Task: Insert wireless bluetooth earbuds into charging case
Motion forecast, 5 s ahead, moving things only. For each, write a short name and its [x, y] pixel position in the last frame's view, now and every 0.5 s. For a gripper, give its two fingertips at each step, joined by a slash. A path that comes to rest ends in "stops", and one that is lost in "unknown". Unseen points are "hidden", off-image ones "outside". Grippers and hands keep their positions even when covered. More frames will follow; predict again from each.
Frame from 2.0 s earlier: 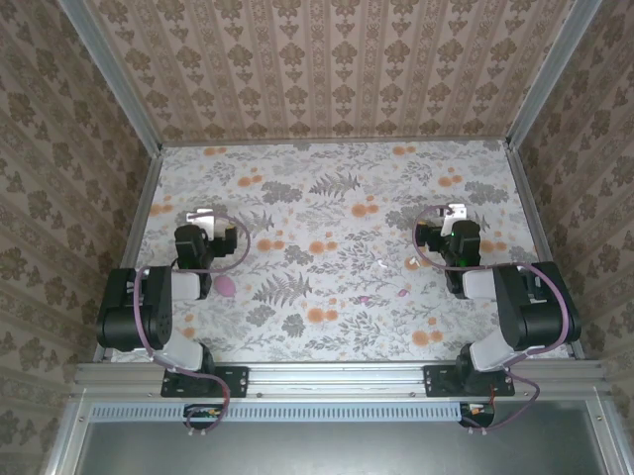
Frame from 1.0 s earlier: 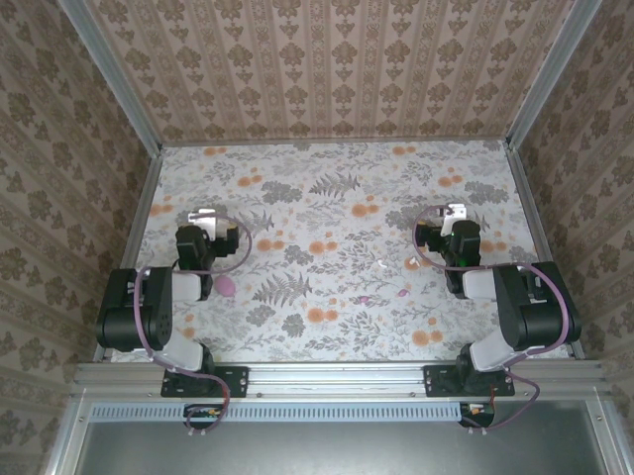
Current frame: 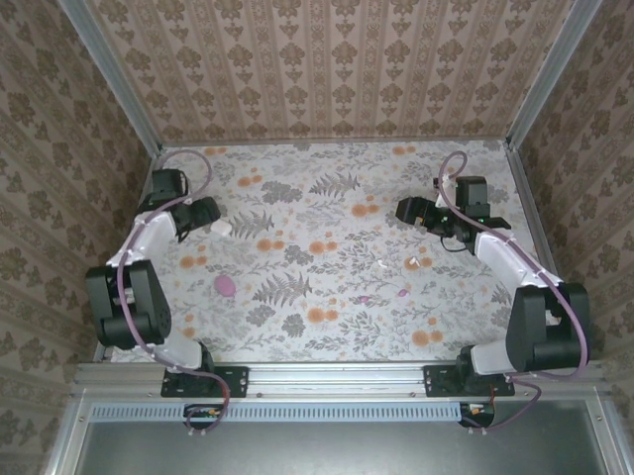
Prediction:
pink charging case: [225, 286] [225, 286] [225, 286] [225, 286] [225, 286] [245, 268] [290, 223] [313, 183] [318, 177] stops
robot's left gripper: [188, 223]/[211, 212] [203, 226]/[223, 218] [206, 272]/[229, 262] [211, 297]/[230, 283] [218, 291]/[231, 280] [235, 282]/[242, 276] [293, 218]/[299, 211] [310, 177]/[313, 171] [318, 169]/[319, 164] [318, 167]/[320, 162] [310, 173]/[315, 162]
robot's right gripper: [398, 211]/[420, 218] [395, 213]/[416, 223] [396, 216]/[418, 226] [393, 219]/[416, 232] [393, 220]/[416, 232] [392, 219]/[415, 233] [362, 224]/[381, 222] [347, 192]/[354, 201] [327, 172]/[328, 183] stops

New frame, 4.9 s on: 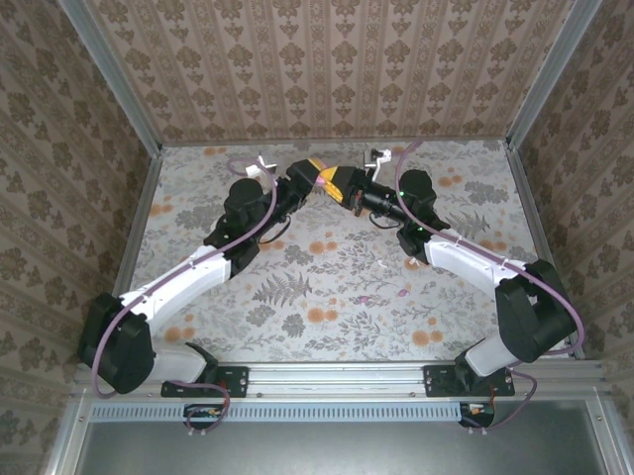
pink charging case: [317, 173] [321, 171] [323, 171] [323, 172] [323, 174] [325, 178] [327, 181] [332, 183] [333, 181] [338, 180] [348, 179]
robot's left gripper: [314, 174]/[319, 163] [304, 168]/[309, 157] [306, 170]/[312, 157] [308, 171]/[315, 158] [322, 172]/[326, 163] [323, 173]/[326, 167] [324, 178]/[327, 171] [328, 179]/[331, 172] [329, 178]/[331, 172] [325, 183]/[333, 167] [299, 183]/[313, 199]
robot's right gripper: [324, 174]/[324, 179] [328, 174]/[329, 178] [330, 174]/[330, 178] [332, 173]/[332, 177] [330, 175]/[331, 180] [333, 175]/[334, 183] [337, 199]/[354, 178] [334, 195]/[347, 174] [331, 190]/[339, 175] [338, 186]/[344, 175] [349, 189]/[351, 179]

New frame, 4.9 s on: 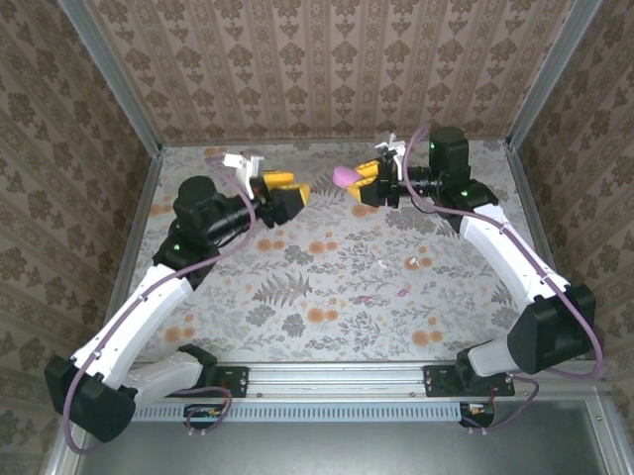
pink charging case: [348, 177] [347, 186] [347, 191] [347, 192] [347, 192] [346, 192] [347, 193] [344, 186] stops
robot's left gripper: [293, 176]/[308, 186] [324, 194]/[332, 214] [339, 192]/[343, 210] [341, 190]/[345, 208] [343, 190]/[346, 204] [343, 190]/[347, 205] [344, 193]/[347, 204] [339, 185]/[344, 195] [342, 182]/[348, 192] [344, 184]/[350, 195] [347, 188]/[352, 199]
robot's right gripper: [349, 187]/[352, 177] [351, 197]/[350, 186] [350, 201]/[350, 189] [350, 202]/[350, 189] [351, 203]/[350, 190] [350, 204]/[349, 191] [350, 206]/[349, 191] [352, 197]/[358, 173] [354, 193]/[363, 182] [354, 188]/[364, 178] [355, 173]/[370, 166]

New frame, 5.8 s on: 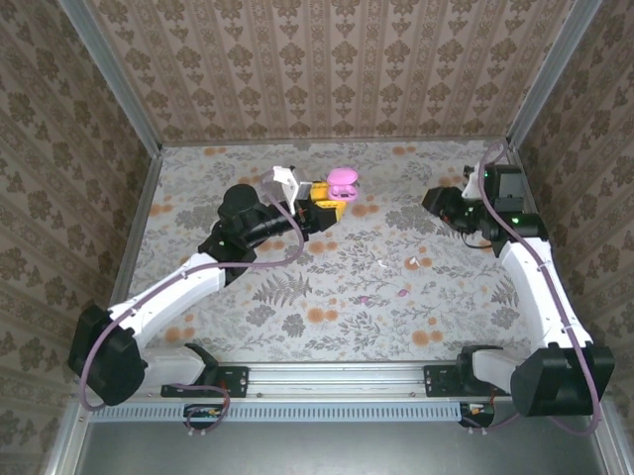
robot's right gripper: [424, 201]/[435, 209] [406, 255]/[419, 261] [402, 280]/[416, 286] [398, 280]/[413, 285] [394, 284]/[408, 290] [389, 296]/[403, 301] [395, 290]/[407, 293] [396, 293]/[406, 296] [397, 299]/[406, 301] stops

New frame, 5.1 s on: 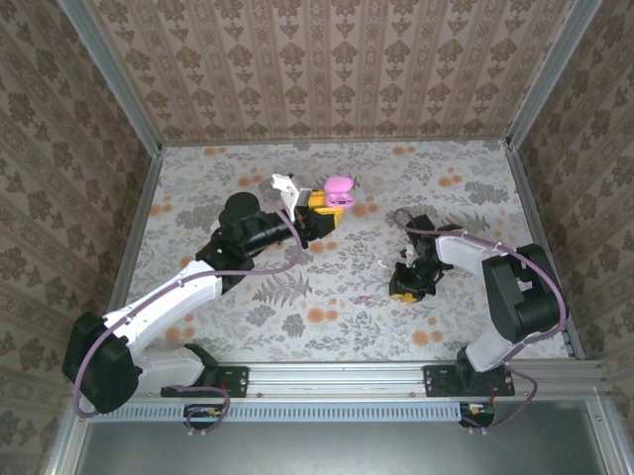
pink charging case: [339, 193] [339, 193] [341, 198] [349, 205] [358, 212] [361, 212] [362, 214] [363, 214] [365, 214] [364, 212] [363, 208]
pink earbud: [398, 298] [397, 295] hidden hidden [369, 220] [367, 221] [367, 222] [367, 223] [368, 223] [367, 221] [366, 217]
robot's left gripper: [335, 199]/[342, 208] [334, 198]/[342, 208] [336, 204]/[344, 212] [343, 211]/[350, 219] [352, 216]/[358, 226] [355, 215]/[361, 226] [358, 218]/[363, 229] [358, 217]/[363, 229] [359, 217]/[364, 229] [359, 217]/[364, 228] [358, 210]/[363, 222]
robot's right gripper: [393, 298]/[402, 300] [394, 296]/[400, 298] [394, 253]/[399, 254] [385, 222]/[391, 220] [373, 218]/[379, 215] [372, 220]/[377, 217] [372, 219]/[377, 217] [370, 222]/[376, 219] [372, 224]/[378, 220] [370, 225]/[379, 219] [375, 210]/[388, 204]

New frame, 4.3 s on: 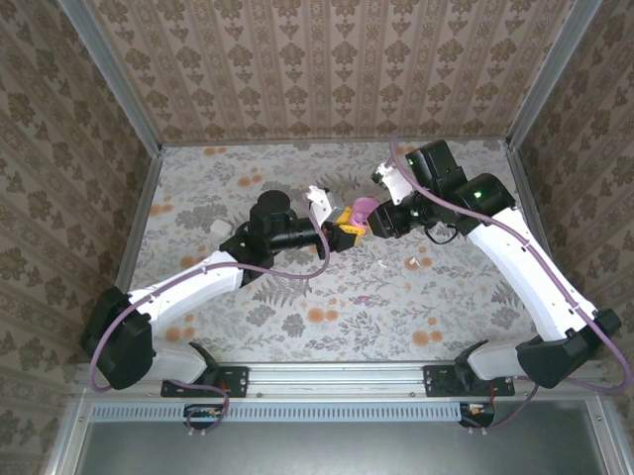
pink charging case: [365, 214] [364, 210] [362, 206] [361, 203] [353, 200] [333, 198] [316, 199] stops
pink earbud: [368, 223] [367, 219] [366, 215] [365, 211] [357, 208] [339, 204] [325, 203] stops
robot's left gripper: [359, 217]/[364, 228] [358, 213]/[363, 224] [357, 207]/[362, 219] [356, 205]/[362, 217] [351, 204]/[358, 215] [324, 200]/[333, 211] [312, 203]/[320, 214] stops
robot's right gripper: [370, 225]/[379, 219] [370, 220]/[383, 212] [375, 204]/[386, 201] [369, 208]/[379, 206] [383, 204]/[396, 203] [380, 267]/[391, 271] [361, 295]/[375, 299] [355, 299]/[367, 301] stops

